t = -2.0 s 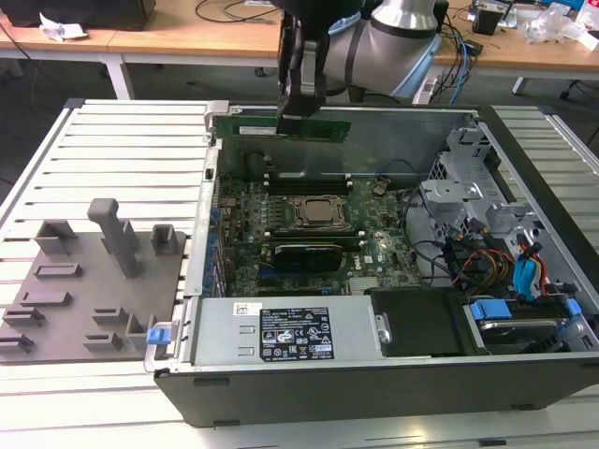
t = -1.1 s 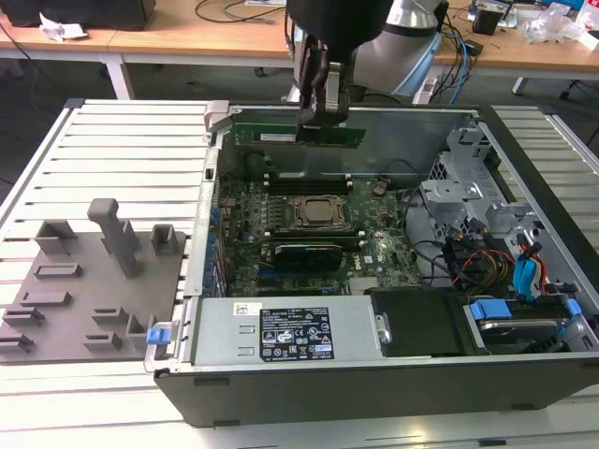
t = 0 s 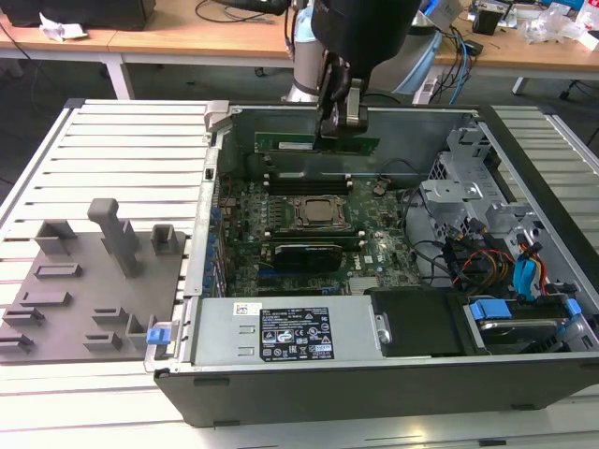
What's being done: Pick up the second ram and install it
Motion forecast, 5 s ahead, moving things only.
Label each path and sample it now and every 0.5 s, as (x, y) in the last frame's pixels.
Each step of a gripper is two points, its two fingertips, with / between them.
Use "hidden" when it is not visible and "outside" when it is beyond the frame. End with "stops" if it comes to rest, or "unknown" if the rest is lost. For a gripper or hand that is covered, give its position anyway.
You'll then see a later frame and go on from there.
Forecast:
green RAM stick: (316, 144) (329, 146) (339, 149) (345, 153) (345, 156) (345, 157) (345, 158) (344, 162) (343, 166) (343, 171) (342, 175)
black robot gripper: (325, 149)/(326, 144) (338, 150)/(339, 146) (348, 153)/(349, 149) (353, 158)/(354, 153) (354, 161)/(355, 156) (354, 162)/(355, 157) (354, 163)/(355, 158) (353, 167)/(354, 162) (352, 171)/(353, 166) (351, 175)/(352, 170) (350, 179)/(351, 174)

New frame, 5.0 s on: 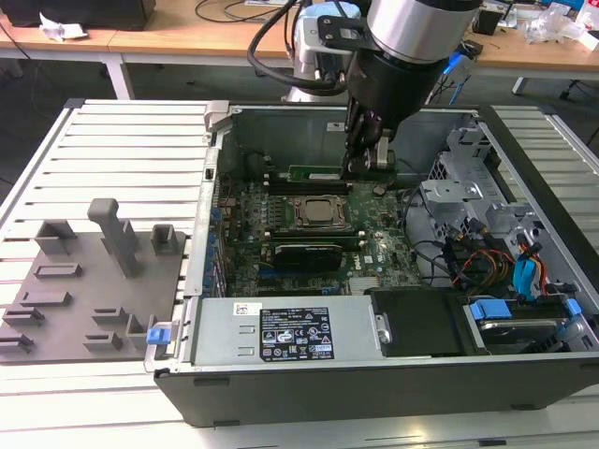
green RAM stick: (342, 175) (341, 180) (340, 185) (339, 190) (338, 194) (337, 198) (337, 201) (335, 204) (335, 208) (334, 212) (333, 215)
black robot gripper: (350, 179)/(351, 174) (349, 184)/(350, 179) (348, 188)/(349, 184) (347, 193)/(348, 189) (346, 198)/(347, 194) (345, 202)/(346, 197) (344, 205)/(345, 200) (344, 208)/(345, 203) (343, 212)/(344, 207) (341, 216)/(342, 211) (340, 219)/(341, 214)

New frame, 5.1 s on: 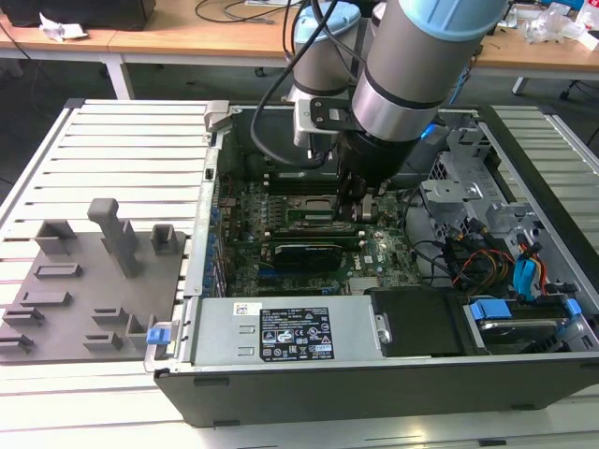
green RAM stick: (332, 216) (332, 220) (331, 223) (330, 225) (330, 228) (329, 230) (329, 232) (327, 232) (326, 231) (324, 229) (322, 228)
black robot gripper: (340, 220)/(341, 215) (339, 223)/(340, 219) (338, 226)/(339, 221) (338, 228)/(339, 224) (337, 231)/(338, 226) (337, 233)/(338, 229) (336, 236)/(337, 231) (335, 236)/(336, 231) (333, 234)/(334, 229) (331, 232)/(332, 228) (328, 230)/(329, 226)

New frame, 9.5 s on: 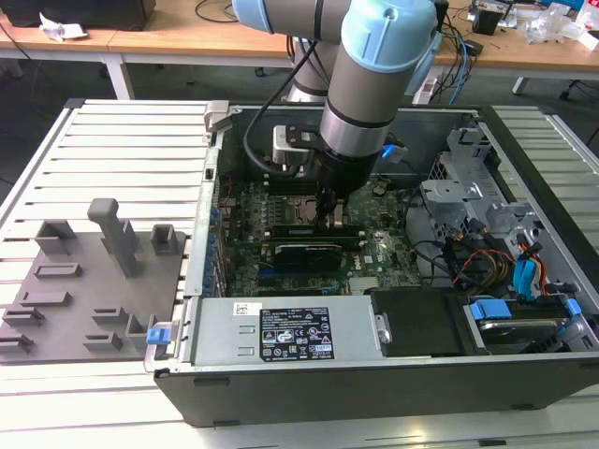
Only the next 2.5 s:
black robot gripper: (321, 233)/(322, 228) (321, 235)/(322, 228) (322, 224)/(323, 215) (323, 215)/(323, 206) stops

